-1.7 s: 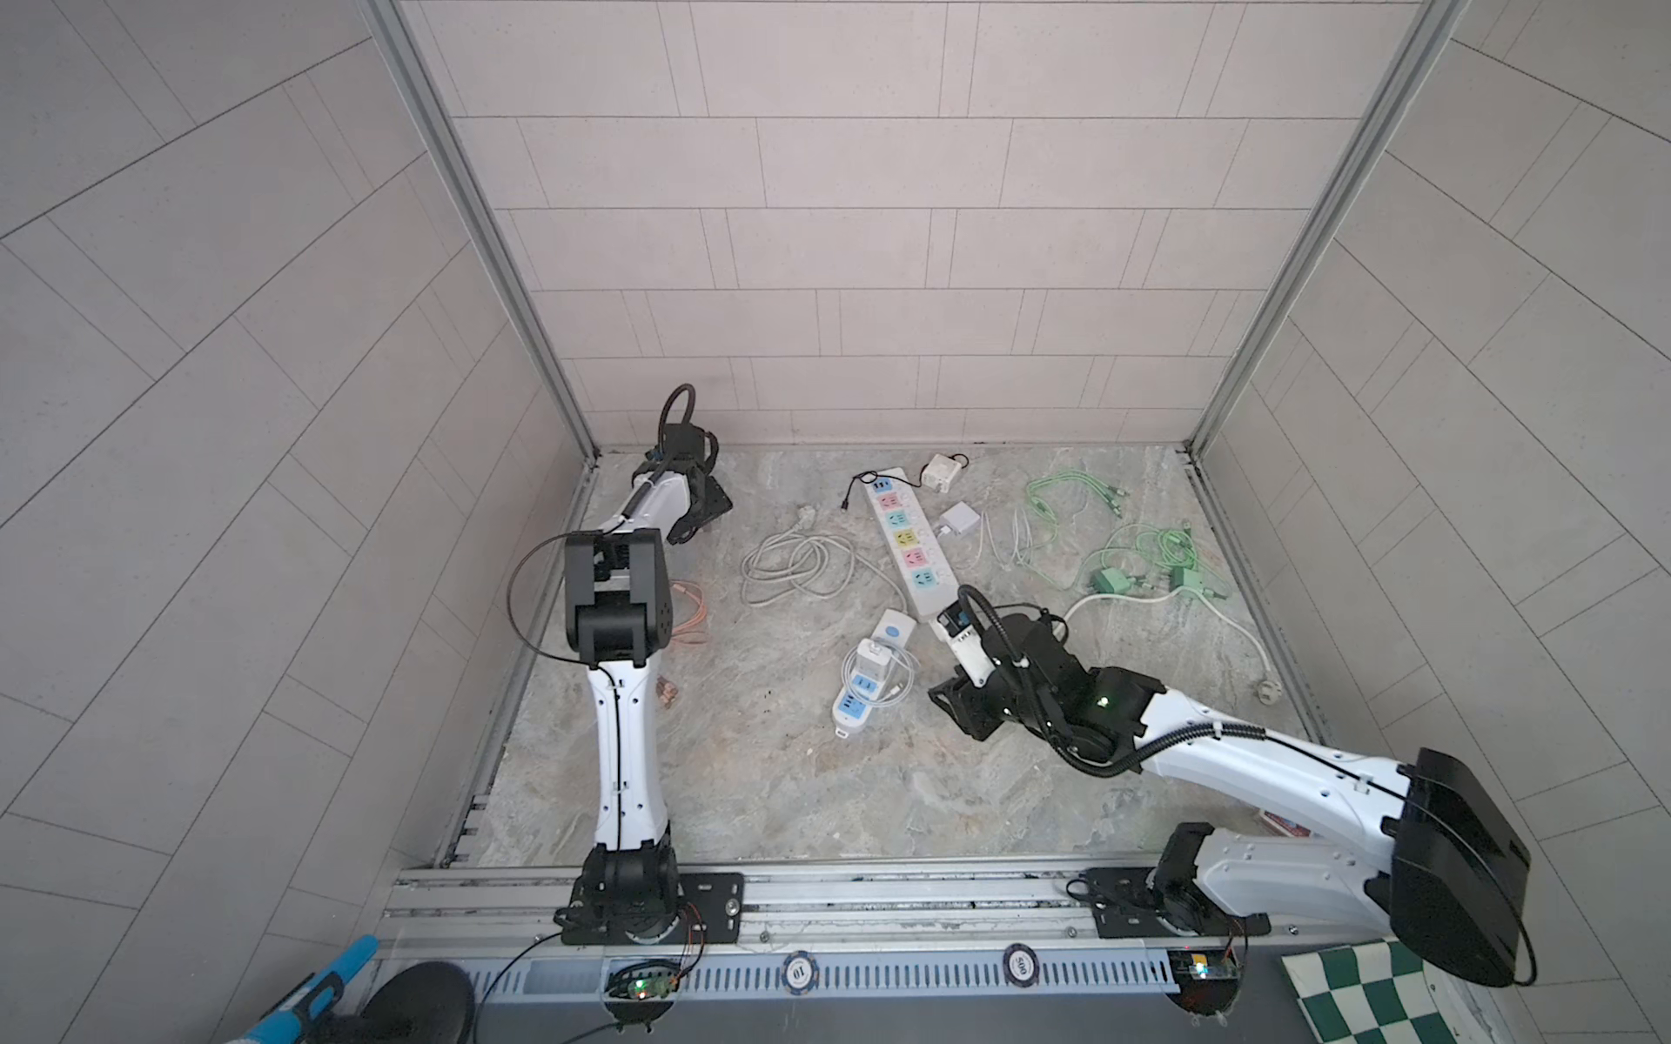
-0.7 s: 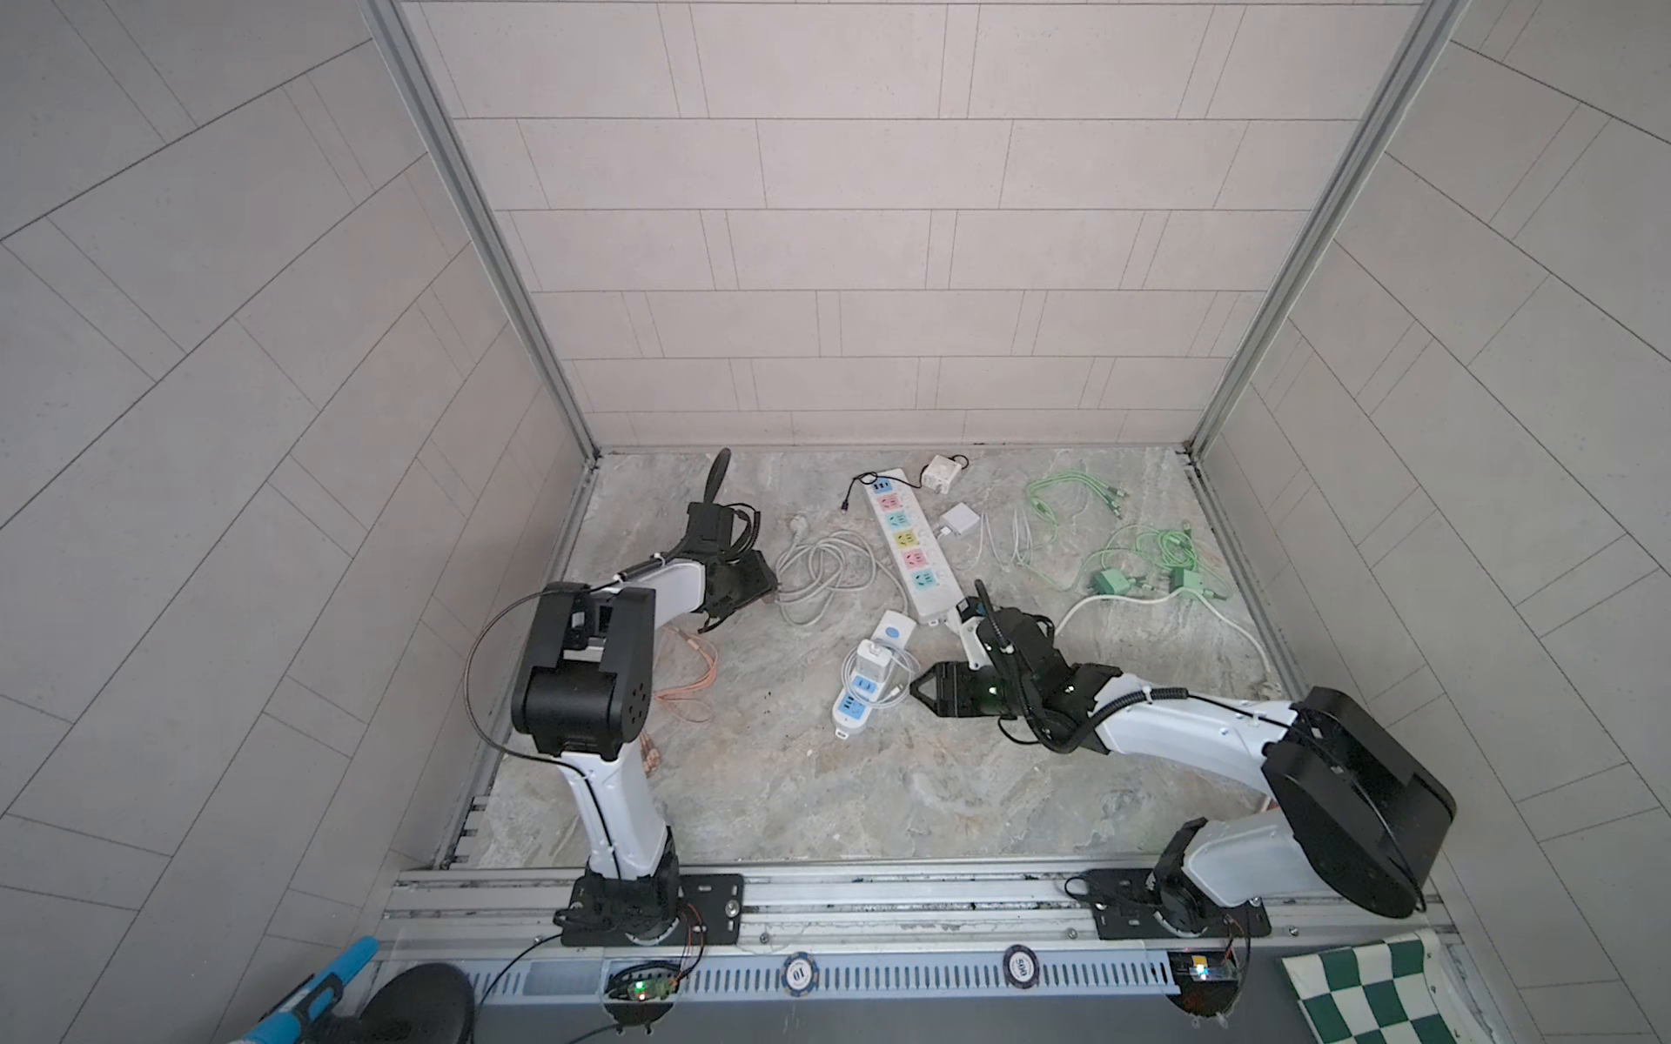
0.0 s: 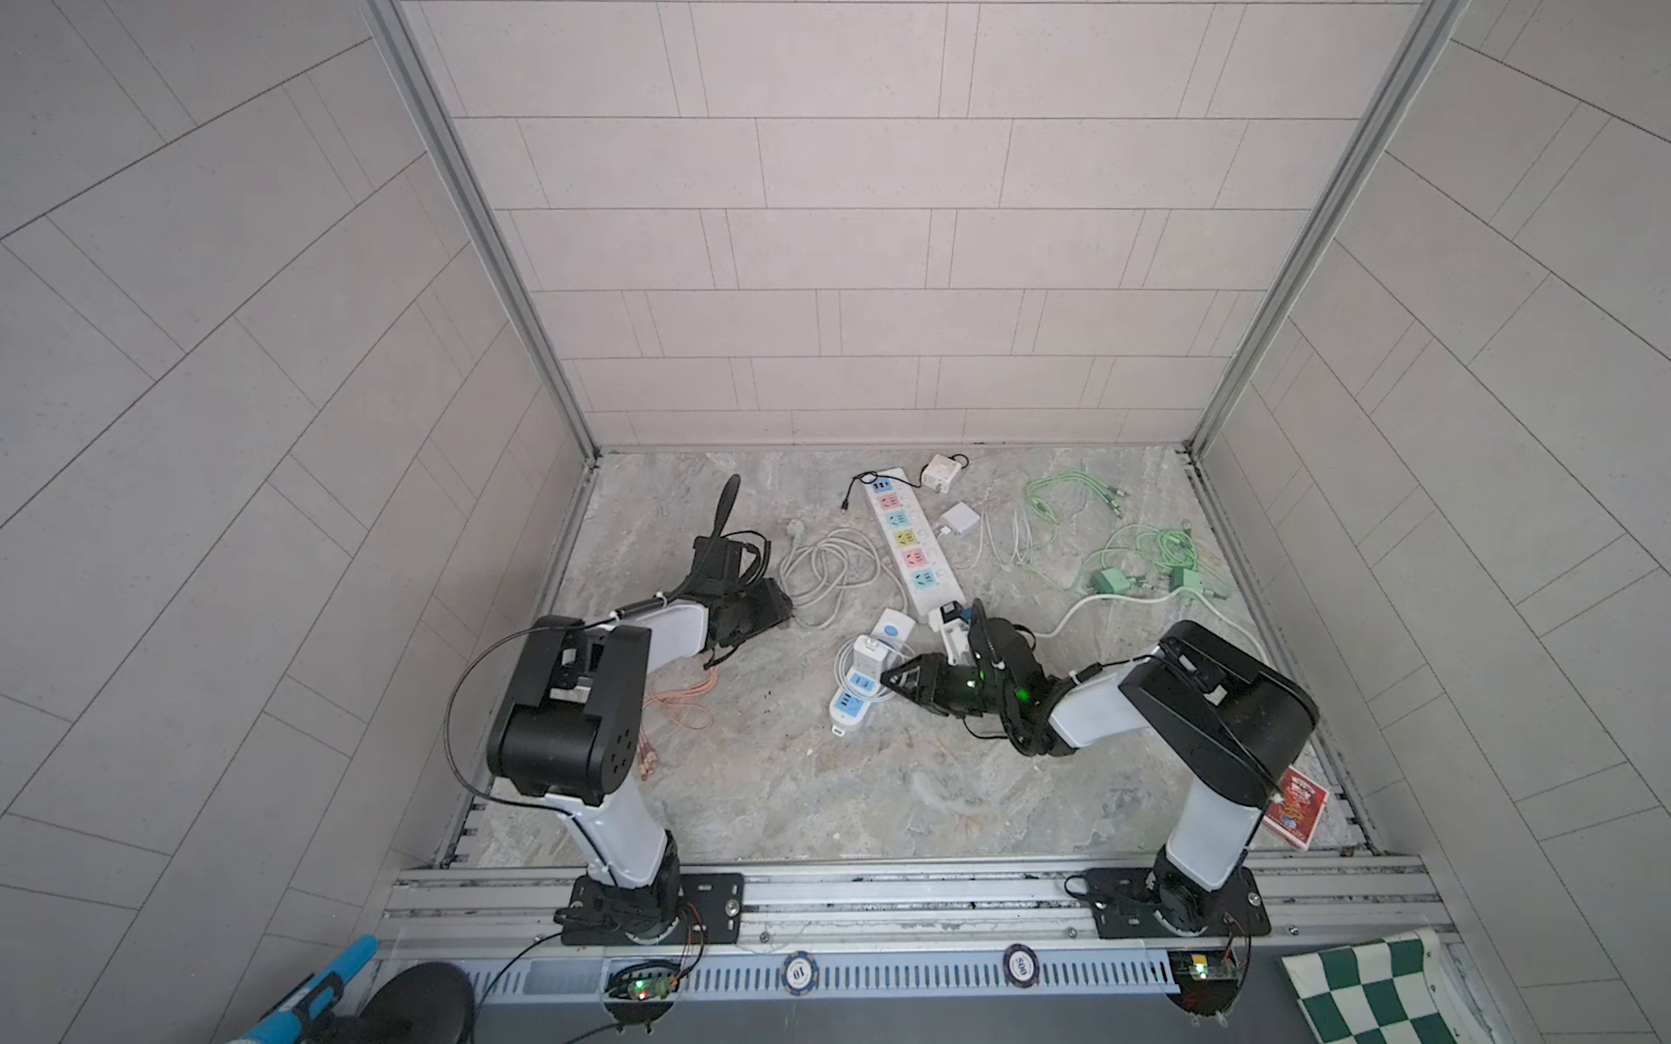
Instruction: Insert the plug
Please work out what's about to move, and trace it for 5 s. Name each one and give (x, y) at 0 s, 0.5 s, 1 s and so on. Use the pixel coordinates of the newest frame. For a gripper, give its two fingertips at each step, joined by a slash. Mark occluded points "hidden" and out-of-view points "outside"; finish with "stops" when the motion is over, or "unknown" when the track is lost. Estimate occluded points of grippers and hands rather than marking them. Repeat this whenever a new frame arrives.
orange cable with pink plug: (663, 686) (663, 686) (663, 686) (663, 686) (663, 686) (663, 686) (663, 686) (663, 686) (662, 693) (667, 720) (715, 713)
white charger with looped cable: (877, 666) (874, 660) (870, 642) (873, 622) (876, 622) (877, 632) (880, 647) (880, 668) stops
left gripper: (702, 668)/(713, 663) (702, 668)/(713, 663) (705, 670)/(716, 665) (709, 672)/(720, 667) (711, 673)/(722, 668) (713, 673)/(723, 668) (714, 674)/(724, 669) (715, 677)/(726, 671) (713, 685)/(723, 680) (722, 704)/(733, 699) (807, 673)/(824, 667)
right gripper: (880, 681)/(882, 673) (887, 679)/(890, 672) (884, 657)/(887, 649) (888, 628)/(890, 620) (901, 616)/(904, 607) (914, 611)/(919, 600) (939, 612)/(944, 602) (975, 620)/(981, 609) (960, 642)/(966, 631) (953, 662)/(961, 650) (926, 615)/(934, 605)

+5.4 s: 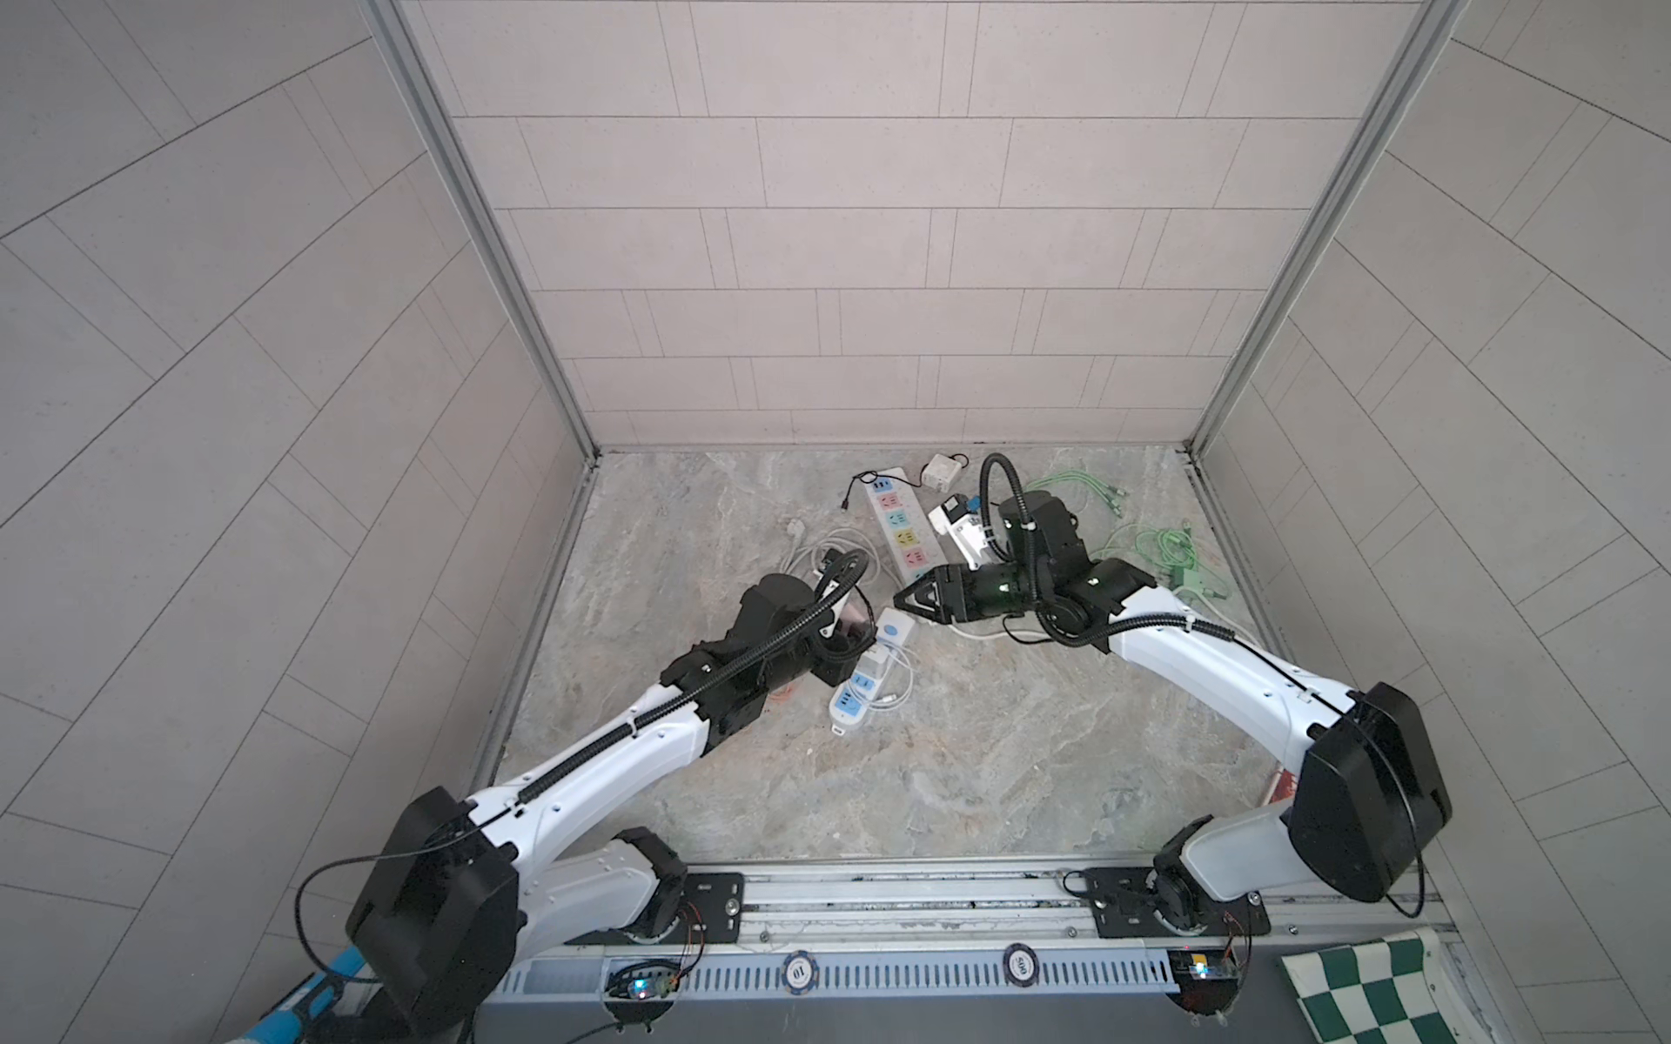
small white power strip with blue sockets: (869, 673) (869, 673) (869, 673) (869, 673) (869, 673) (869, 673) (869, 673) (869, 673) (872, 673) (888, 679) (909, 666)
orange cable with pink plug: (768, 684) hidden hidden hidden hidden hidden (923, 586) (1018, 543) (1000, 598) (997, 632) (1000, 619)
white charger with looped cable: (880, 668) (880, 668) (880, 668) (880, 668) (880, 668) (880, 668) (881, 667) (882, 666) (882, 658) (898, 671) (919, 658)
left gripper: (841, 684)/(859, 671) (854, 691)/(874, 678) (859, 701)/(880, 687) (859, 707)/(880, 694) (859, 710)/(880, 697) (848, 701)/(872, 680) (837, 711)/(864, 674) (841, 720)/(864, 681) (849, 715)/(869, 679) (875, 723)/(895, 692) (893, 697)/(916, 671)
right gripper: (893, 603)/(898, 592) (885, 594)/(893, 583) (878, 602)/(882, 589) (874, 614)/(876, 598) (872, 619)/(875, 603) (888, 597)/(892, 583) (926, 576)/(930, 566) (1003, 548)/(1010, 538) (992, 642)/(1000, 632) (1000, 684)/(1010, 673) (1003, 671)/(1013, 660)

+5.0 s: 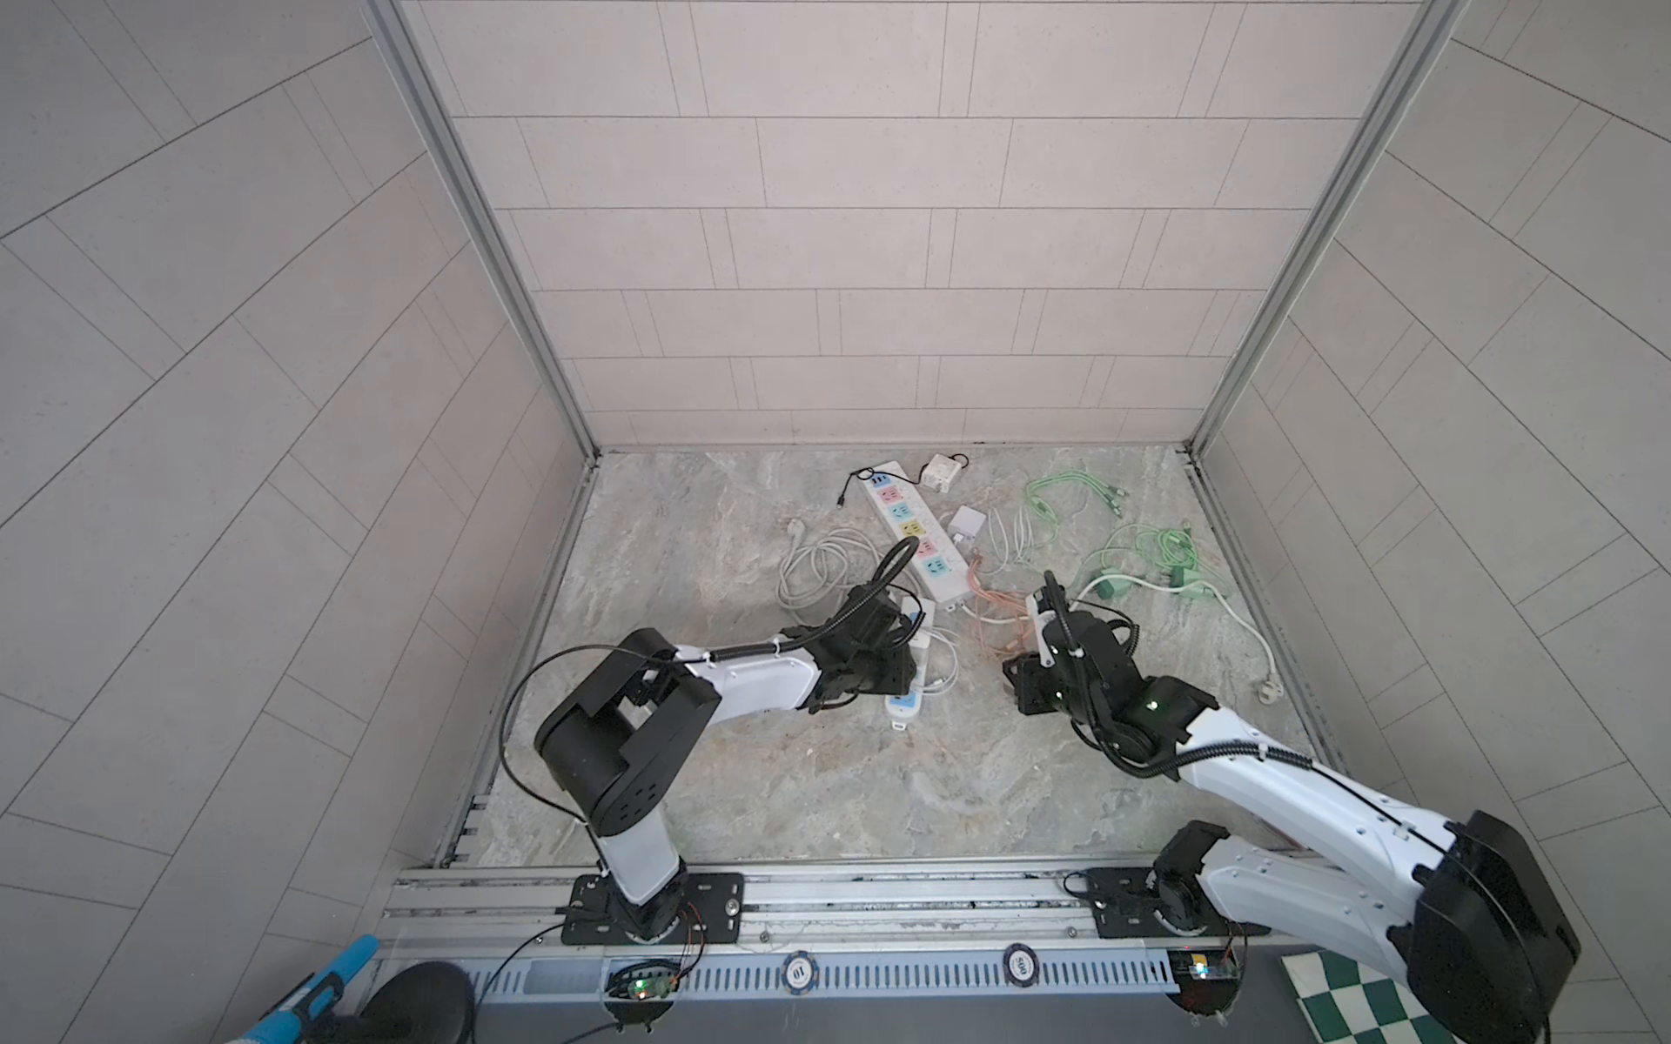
small white power strip with blue sockets: (909, 666) (849, 663) (817, 668) (766, 657) (786, 650) (789, 650) (802, 652) (890, 673) (937, 668) stops
orange cable with pink plug: (1000, 619) (956, 639) (922, 629) (894, 634) (915, 631) (930, 624) (940, 621) (963, 624) (990, 621) stops
white charger with looped cable: (919, 658) (859, 652) (817, 660) (763, 655) (773, 650) (773, 652) (794, 655) (898, 660) (945, 666) stops
left gripper: (893, 697)/(916, 671) (822, 705)/(846, 673) (773, 720)/(783, 684) (767, 709)/(746, 667) (755, 689)/(741, 655) (755, 684)/(741, 652) (775, 673)/(765, 642) (869, 694)/(872, 671) (940, 702)/(940, 681) (932, 676)/(937, 655) (914, 699)/(922, 673)
right gripper: (1003, 671)/(1013, 660) (919, 655)/(930, 658) (846, 671)/(857, 676) (802, 655)/(812, 661) (842, 659)/(853, 664) (867, 632)/(877, 637) (885, 639)/(895, 647) (940, 658)/(950, 666) (1026, 686)/(1034, 673) (997, 707)/(1003, 697) (997, 700)/(1003, 689)

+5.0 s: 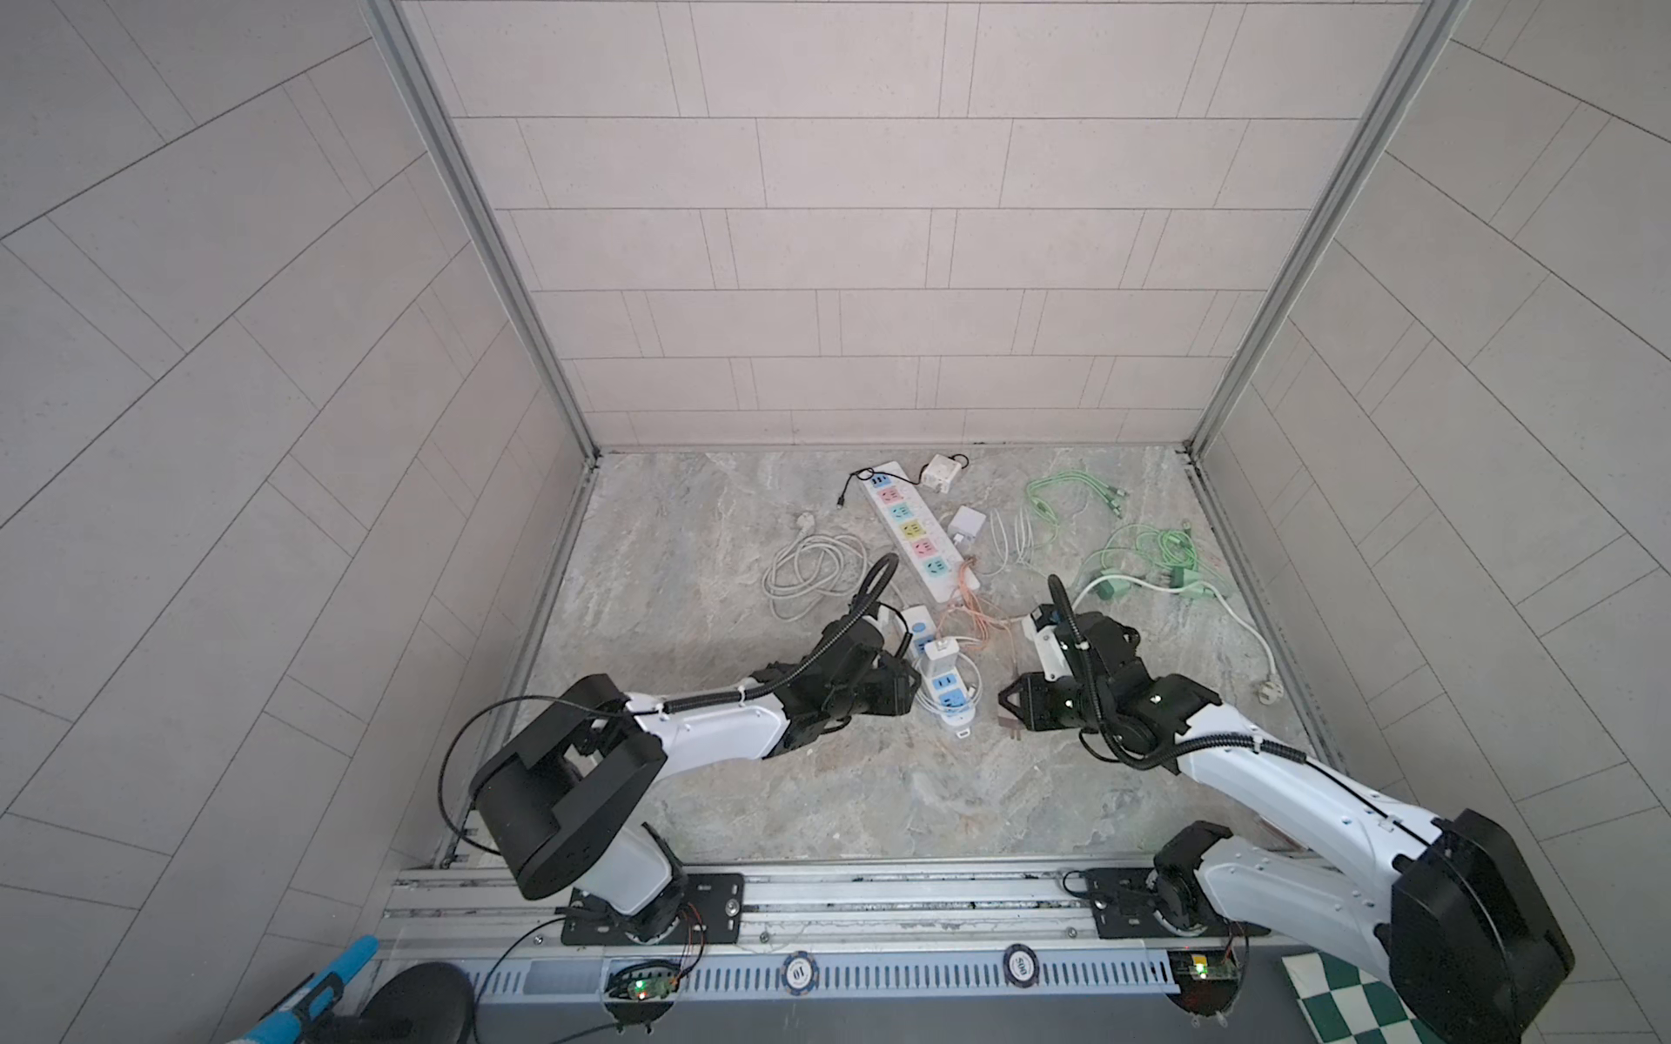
white charger with looped cable: (945, 666) (945, 666) (948, 660) (946, 641) stops
left gripper: (914, 699)/(922, 673) (916, 707)/(927, 681) (935, 676)/(940, 658) (931, 640)/(931, 629) (903, 621)/(901, 611) (906, 629)/(903, 619) stops
right gripper: (997, 699)/(1003, 689) (1003, 697)/(1010, 686) (1000, 694)/(1008, 684) (975, 686)/(984, 676) (953, 686)/(963, 676) (956, 676)/(966, 668) (940, 684)/(953, 676) stops

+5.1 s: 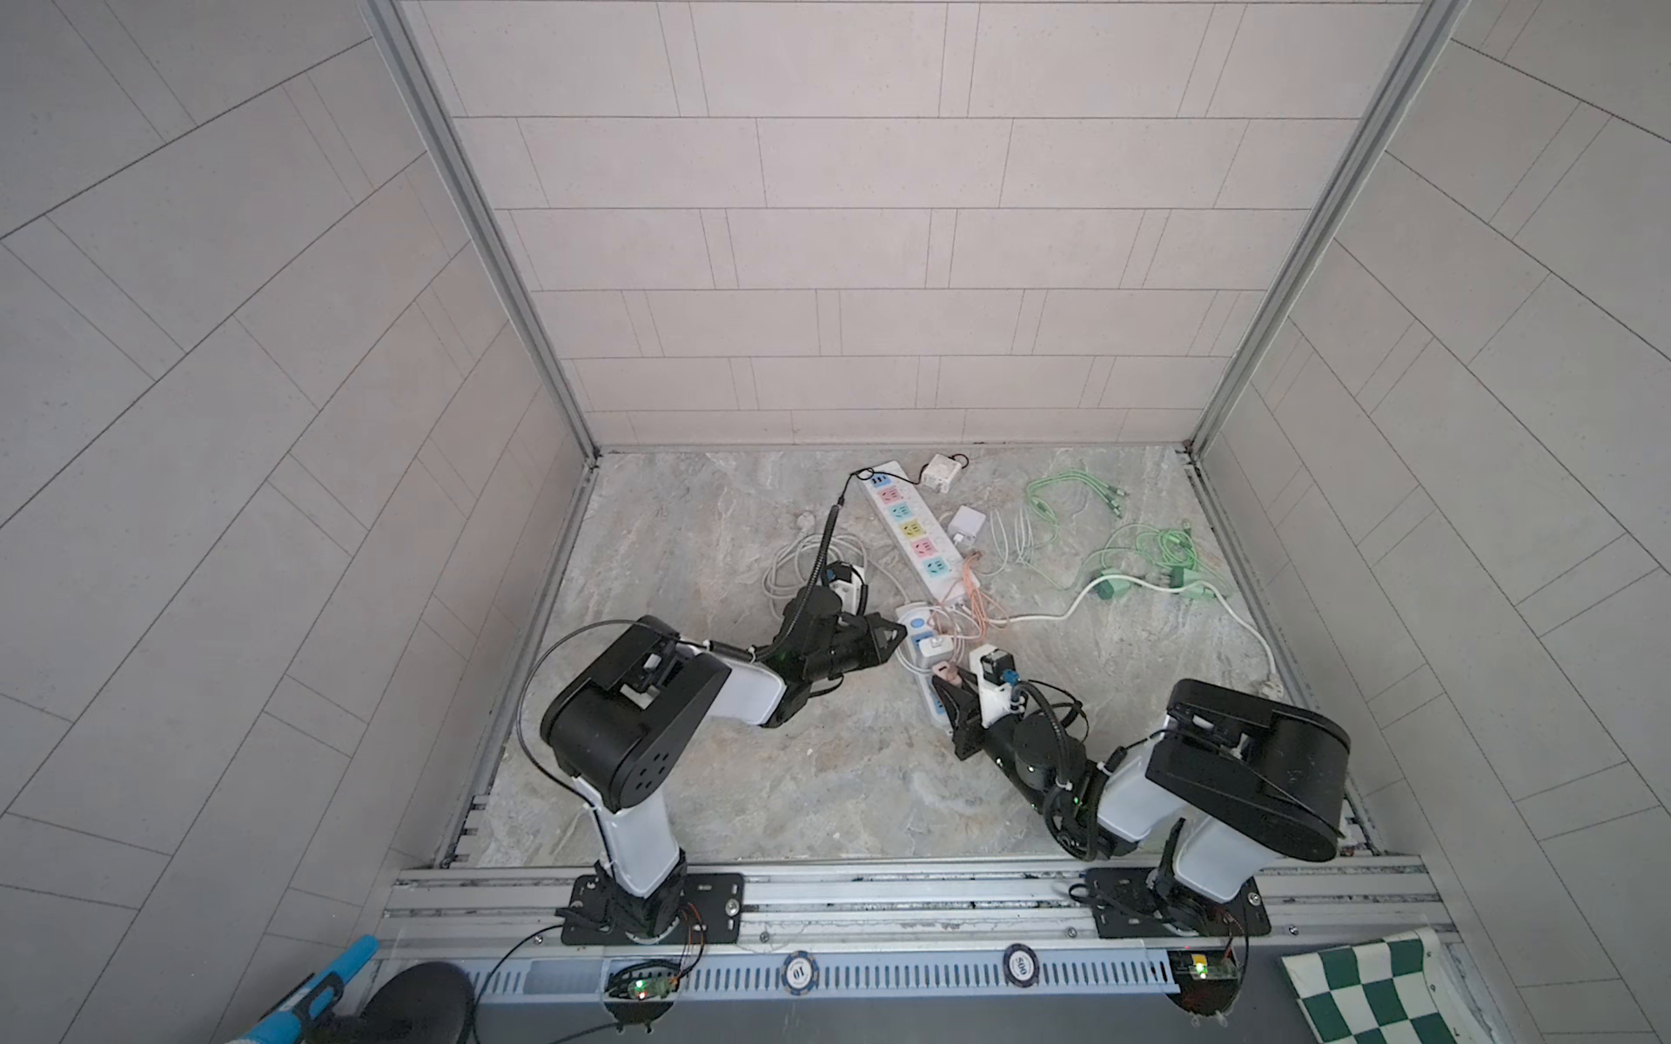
small white power strip with blue sockets: (930, 668) (929, 668) (927, 668) (926, 668) (923, 668) (922, 667) (921, 665) (904, 661) (839, 655) (768, 655) (748, 644)
orange cable with pink plug: (963, 624) (961, 624) (961, 624) (961, 624) (959, 624) (957, 624) (955, 624) (945, 624) (919, 625) (890, 629) (862, 626)
coiled white power cord: (815, 564) (815, 564) (815, 564) (815, 564) (815, 564) (815, 564) (815, 564) (807, 562) (762, 553) (681, 551) (660, 555)
white charger with looped cable: (935, 642) (935, 642) (935, 642) (935, 642) (933, 641) (931, 638) (929, 637) (912, 635) (848, 629) (778, 629) (753, 622)
left gripper: (906, 634)/(903, 624) (907, 634)/(904, 623) (909, 632)/(906, 622) (909, 634)/(907, 624) (911, 634)/(909, 624) (912, 631)/(910, 620) (915, 626)/(912, 615) (904, 622)/(899, 605) (830, 610)/(823, 585) (762, 634)/(749, 598) (738, 658)/(720, 622)
right gripper: (932, 679)/(945, 671) (924, 679)/(940, 671) (924, 681)/(940, 673) (923, 679)/(939, 672) (919, 680)/(934, 673) (914, 682)/(931, 676) (909, 686)/(927, 679) (890, 684)/(908, 677) (833, 675)/(851, 666) (768, 668)/(783, 655) (753, 660)/(769, 647)

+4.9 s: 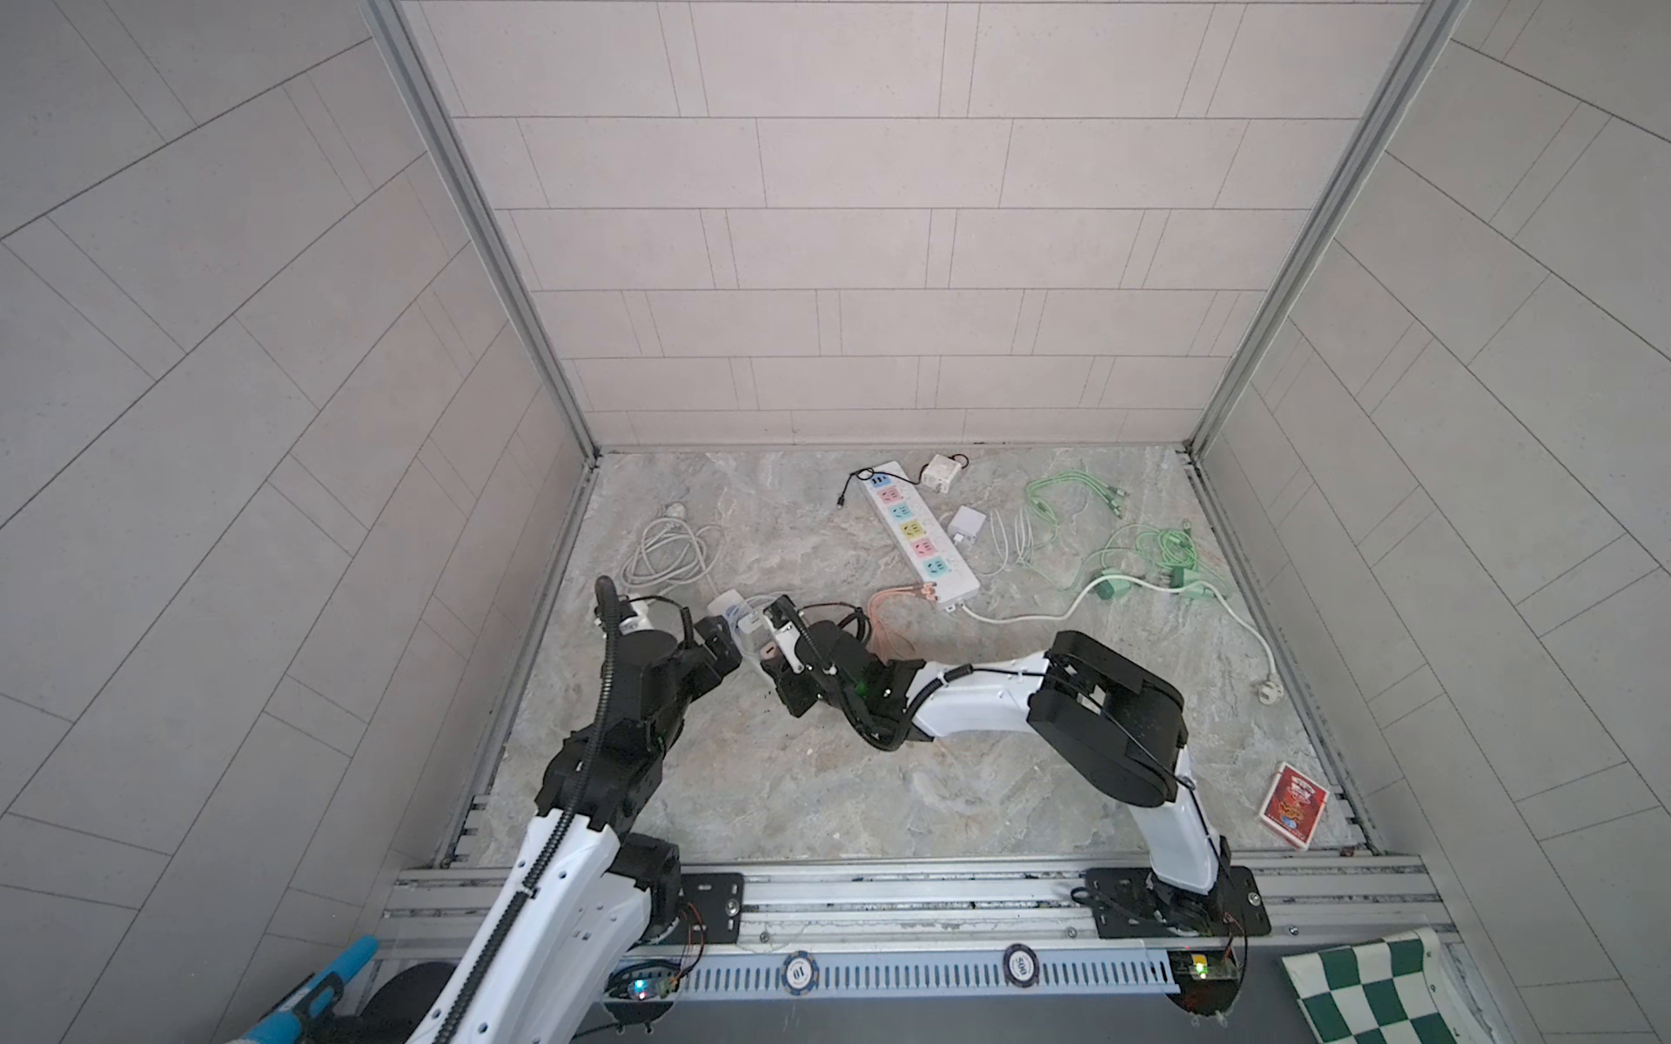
small white power strip with blue sockets: (755, 642) (721, 650) (721, 650) (721, 650) (721, 650) (721, 650) (721, 650) (721, 650) (721, 650) (725, 649) (735, 648)
long white power strip with colourful sockets: (919, 535) (919, 535) (919, 535) (919, 535) (919, 535) (919, 535) (919, 540) (920, 563) (921, 586) (931, 598) (955, 593)
orange cable with pink plug: (867, 626) (841, 626) stops
white charger with looped cable: (760, 621) (726, 626) (723, 629) (723, 629) (723, 629) (723, 629) (723, 629) hidden hidden hidden hidden
left gripper: (741, 655)/(723, 619) (723, 671)/(705, 634) (724, 677)/(708, 635) (743, 667)/(730, 625) (755, 664)/(742, 622) (751, 673)/(736, 631) (751, 674)/(736, 632) (761, 665)/(749, 622) (770, 655)/(762, 612) (789, 650)/(784, 605) (821, 650)/(820, 604)
right gripper: (760, 660)/(776, 647) (726, 660)/(741, 645) (778, 664)/(796, 643) (875, 594)/(887, 598) (926, 544)/(937, 574) (925, 541)/(935, 572) (917, 552)/(930, 584) (918, 585)/(933, 617) (918, 617)/(936, 651) (928, 631)/(945, 666) (950, 617)/(963, 652)

